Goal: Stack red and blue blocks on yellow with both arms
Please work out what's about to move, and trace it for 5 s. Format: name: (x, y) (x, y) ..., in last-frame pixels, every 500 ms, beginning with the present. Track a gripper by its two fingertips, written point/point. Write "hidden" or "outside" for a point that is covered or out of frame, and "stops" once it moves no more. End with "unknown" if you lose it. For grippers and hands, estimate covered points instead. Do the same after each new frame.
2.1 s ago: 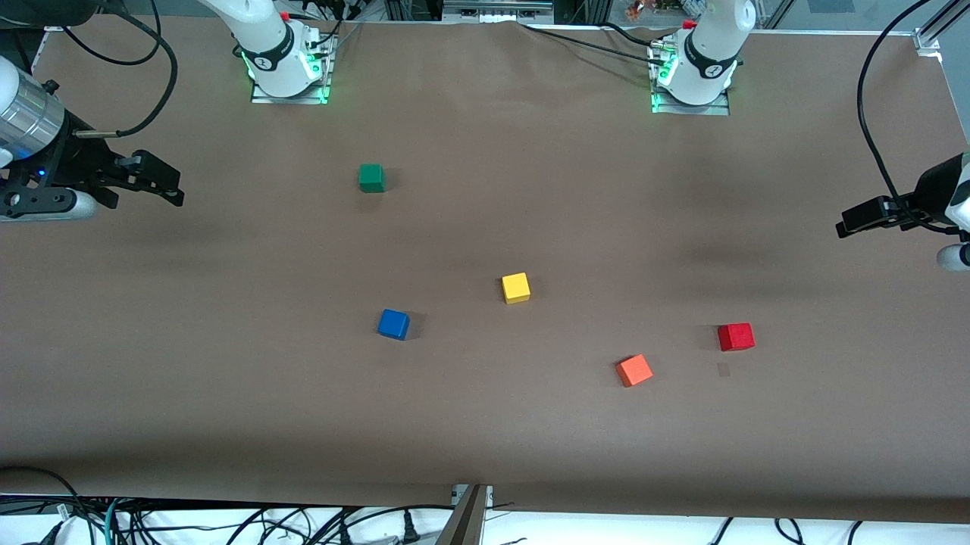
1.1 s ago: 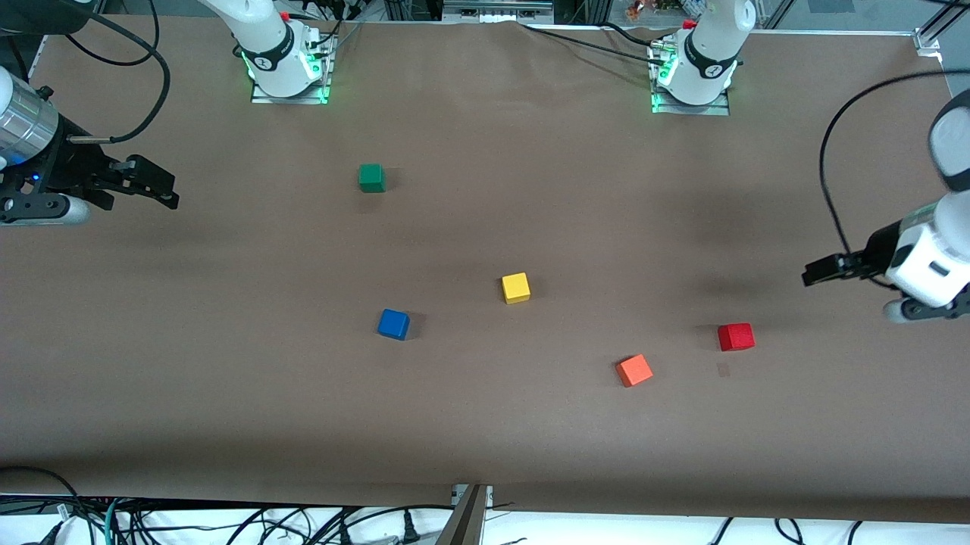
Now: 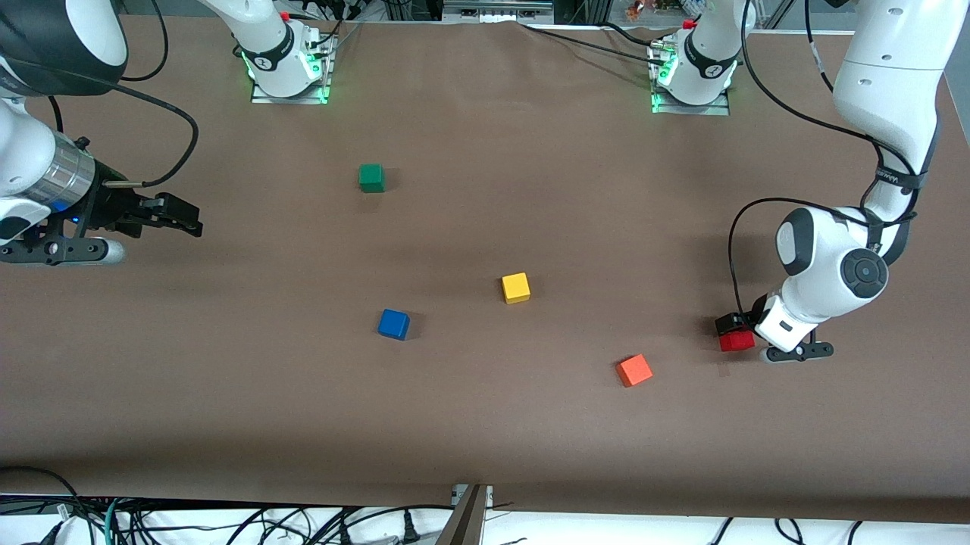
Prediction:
red block: (737, 336) (737, 336) (742, 345) (683, 347) (573, 316) hidden (524, 283) (523, 282) stops
robot's left gripper: (721, 332)/(760, 328) (711, 329)/(745, 326) (727, 338)/(750, 336) (670, 340)/(695, 338) (560, 318)/(585, 317) (520, 298)/(545, 296) (507, 287)/(531, 285) (504, 281)/(528, 279) (503, 280)/(527, 277) stops
robot's right gripper: (141, 232)/(197, 231) (146, 235)/(202, 232) (158, 250)/(213, 246) (158, 253)/(213, 243) (157, 256)/(211, 244) (154, 269)/(206, 252) (156, 268)/(208, 252) (155, 268)/(205, 253) (138, 270)/(184, 255) stops

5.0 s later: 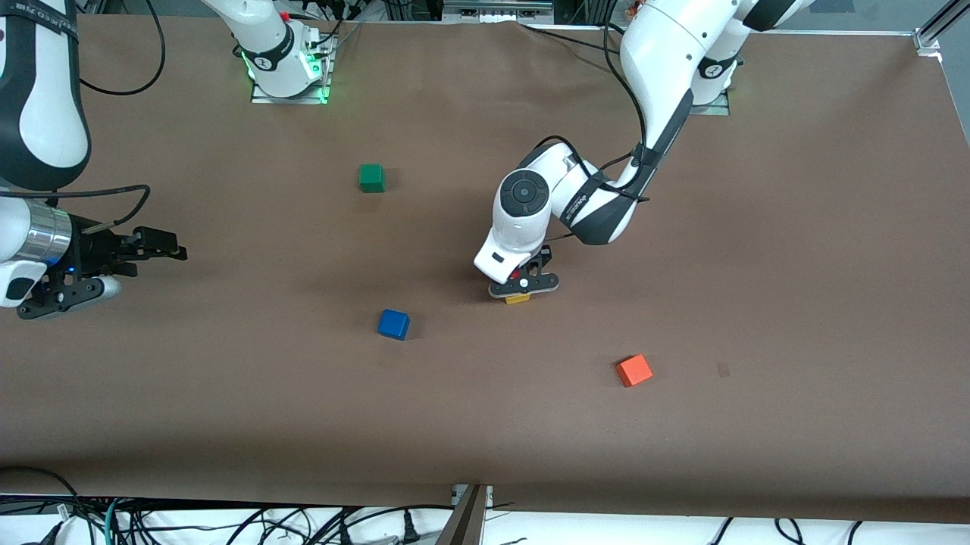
robot's left gripper: (500, 274)/(523, 271) (501, 273)/(524, 270) (501, 273)/(524, 270) (501, 273)/(524, 270) (498, 275)/(534, 270) (546, 284)/(593, 271) (742, 285)/(801, 280) (835, 257)/(893, 251) stops
robot's right gripper: (138, 270)/(183, 255) (130, 272)/(175, 256) (130, 272)/(173, 255) (127, 273)/(169, 255) (121, 279)/(152, 258) (128, 283)/(163, 261) (141, 275)/(186, 259) (151, 270)/(200, 258) (260, 266)/(309, 269) (346, 309)/(388, 319) (368, 325)/(406, 334)

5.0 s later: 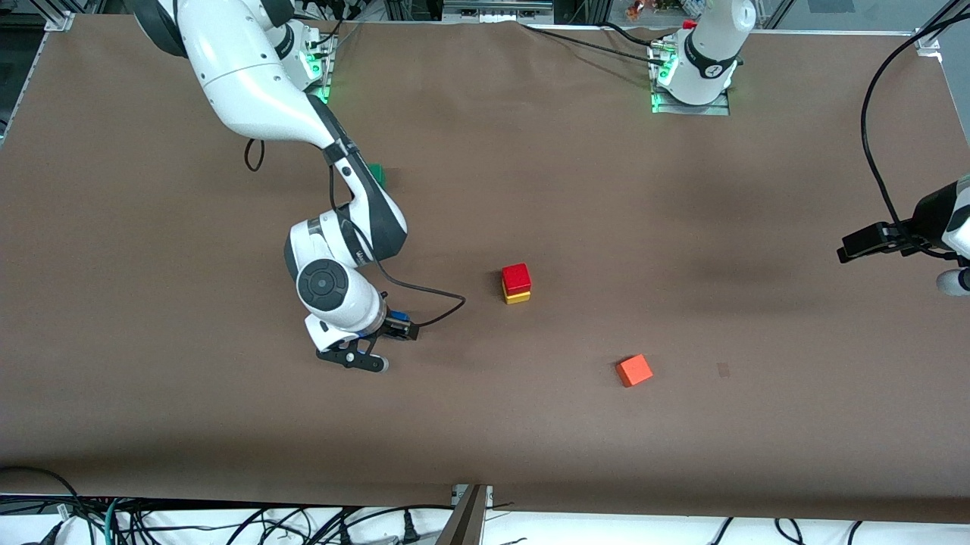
blue block: (394, 324) (397, 321) (432, 299) (482, 277) (497, 275) (511, 274) stops
robot's right gripper: (367, 325)/(406, 334) (383, 325)/(406, 330) (416, 293)/(443, 295) (476, 274)/(503, 273) (500, 274)/(526, 273) (504, 279)/(530, 277) (498, 278)/(524, 277) (493, 277)/(525, 276) (485, 274)/(529, 274) (417, 268)/(469, 272) (270, 269)/(322, 273)

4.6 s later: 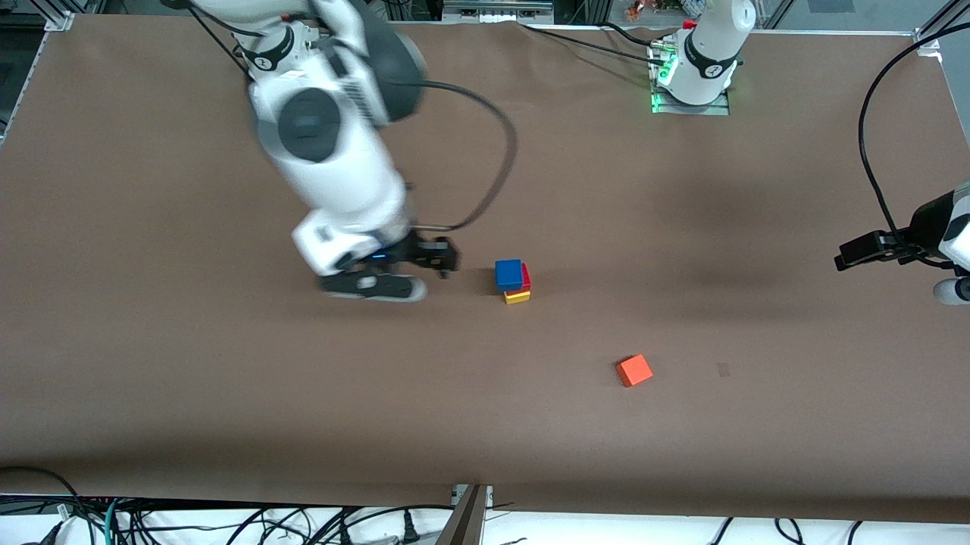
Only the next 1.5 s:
robot's right gripper: (390, 268)/(444, 272) (260, 263)/(314, 267) (189, 212)/(247, 217) (136, 173)/(195, 174)

